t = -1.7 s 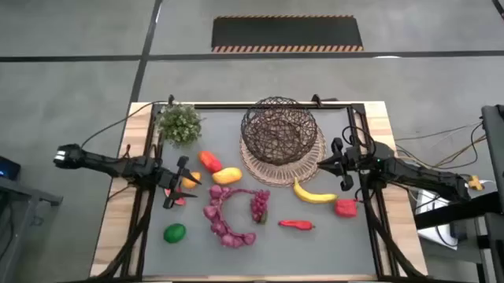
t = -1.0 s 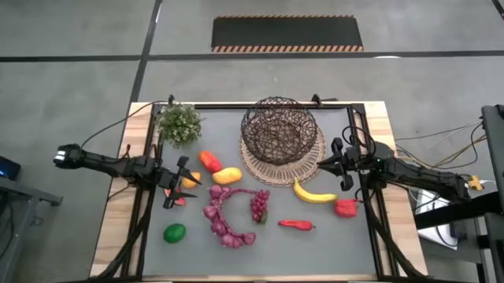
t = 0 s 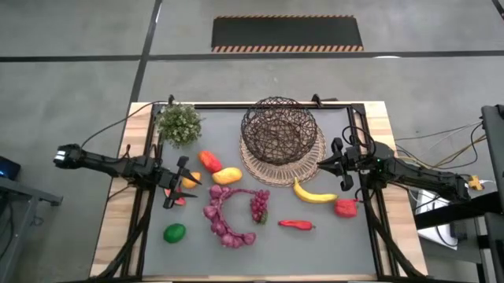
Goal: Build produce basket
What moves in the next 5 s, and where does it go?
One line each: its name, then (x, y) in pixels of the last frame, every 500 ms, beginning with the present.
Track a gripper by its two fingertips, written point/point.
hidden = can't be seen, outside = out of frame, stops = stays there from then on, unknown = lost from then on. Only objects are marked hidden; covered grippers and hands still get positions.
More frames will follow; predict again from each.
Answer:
robot's left gripper: (203, 187)/(199, 197) (204, 184)/(201, 195) (200, 176)/(197, 188) (185, 150)/(183, 161) (177, 142)/(179, 155) (180, 140)/(183, 152) (185, 142)/(188, 154) stops
robot's right gripper: (314, 167)/(314, 166) (314, 167)/(314, 166) (314, 158)/(314, 157) (314, 154)/(314, 153) (316, 149)/(316, 148) (325, 141)/(325, 139) (310, 133)/(310, 132) (303, 152)/(303, 151) (306, 174)/(306, 172) (315, 191)/(316, 190) (311, 203)/(313, 192)

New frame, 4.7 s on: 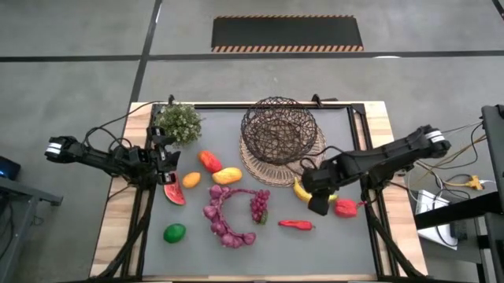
yellow banana: (313, 194) (313, 194) (313, 194) (313, 194) (303, 197) (285, 199) (297, 196) (289, 159) (282, 115) (283, 99) (281, 97)
robot's right gripper: (314, 197)/(315, 194) (311, 205)/(312, 191) (311, 205)/(313, 193) (312, 204)/(313, 198) (307, 207)/(307, 202) (283, 212)/(281, 206) (302, 211)/(298, 205) (287, 182)/(285, 176) (277, 117)/(281, 115) (279, 100)/(284, 100) (270, 99)/(275, 99)

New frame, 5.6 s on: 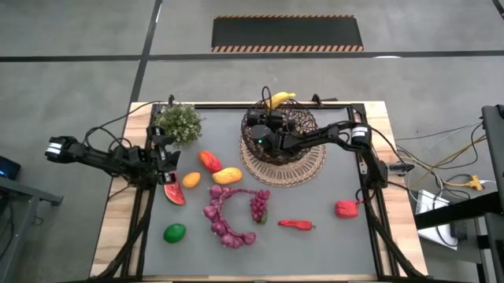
yellow banana: (276, 102) (276, 102) hidden (265, 128) stops
robot's left gripper: (185, 141)/(188, 153) (184, 141)/(188, 153) (184, 141)/(188, 153) (190, 143)/(191, 155) (218, 157)/(216, 167) (226, 174)/(228, 183) (225, 169)/(225, 183) stops
robot's right gripper: (269, 105)/(273, 106) (267, 105)/(275, 105) (264, 105)/(274, 105) (258, 142)/(264, 132) (287, 201)/(286, 187) (294, 200)/(292, 187) stops

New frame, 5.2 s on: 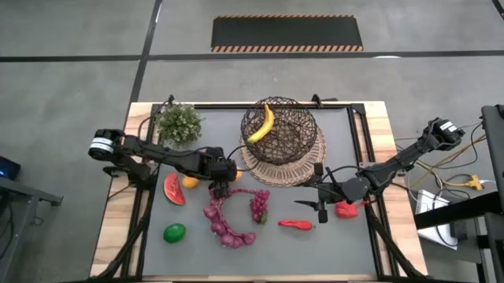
yellow papaya: (228, 175) (244, 169) (259, 167) (267, 169) (269, 168) (269, 168) (272, 158) (280, 131) (283, 116) (282, 114) (284, 120)
robot's left gripper: (227, 168)/(229, 177) (246, 163)/(248, 174) (254, 163)/(257, 174) (265, 166)/(267, 177) (266, 164)/(269, 176) (265, 164)/(269, 177) (261, 159)/(265, 177) (244, 154)/(247, 171) (226, 148)/(231, 165) stops
robot's right gripper: (294, 201)/(293, 188) (289, 187)/(290, 172) (281, 182)/(284, 164) (271, 176)/(274, 160) (271, 172)/(273, 161) (271, 171)/(273, 162) (272, 162)/(276, 153) (273, 124)/(280, 119) (281, 105)/(288, 104) stops

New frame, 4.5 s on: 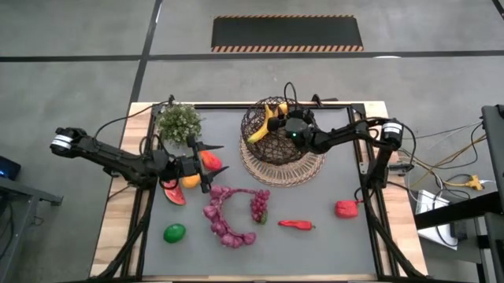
yellow papaya: (282, 114) (284, 120) (286, 127) stops
robot's left gripper: (224, 147)/(229, 165) (224, 147)/(229, 165) (224, 147)/(229, 165) (224, 147)/(229, 165) (224, 147)/(229, 165) (227, 153)/(230, 169) (241, 172)/(245, 185) (225, 183)/(228, 198) (229, 185)/(232, 199) (229, 191)/(230, 192) (228, 192)/(228, 193)
robot's right gripper: (279, 107)/(286, 106) (279, 108)/(287, 106) (279, 107)/(289, 105) (274, 114)/(284, 108) (273, 165)/(277, 153) (279, 192)/(280, 179) stops

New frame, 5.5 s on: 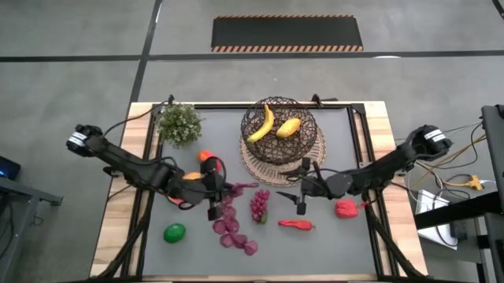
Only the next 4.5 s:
string of purple onions: (232, 217) (248, 214) (258, 211) (258, 211) (260, 201) (268, 175) (274, 152) (276, 137) (278, 122) (279, 119)
robot's left gripper: (237, 188)/(237, 189) (255, 190)/(255, 192) (261, 186)/(262, 187) (262, 186)/(262, 188) (261, 183)/(262, 189) (248, 169)/(249, 182) (237, 168)/(239, 180) (232, 163)/(235, 175) stops
robot's right gripper: (276, 191)/(278, 175) (265, 193)/(267, 177) (258, 197)/(259, 183) (258, 191)/(258, 188) (258, 191)/(258, 190) (265, 176)/(265, 175) (277, 113)/(277, 113) (288, 71)/(289, 71) (292, 75)/(293, 75) (289, 82)/(289, 82)

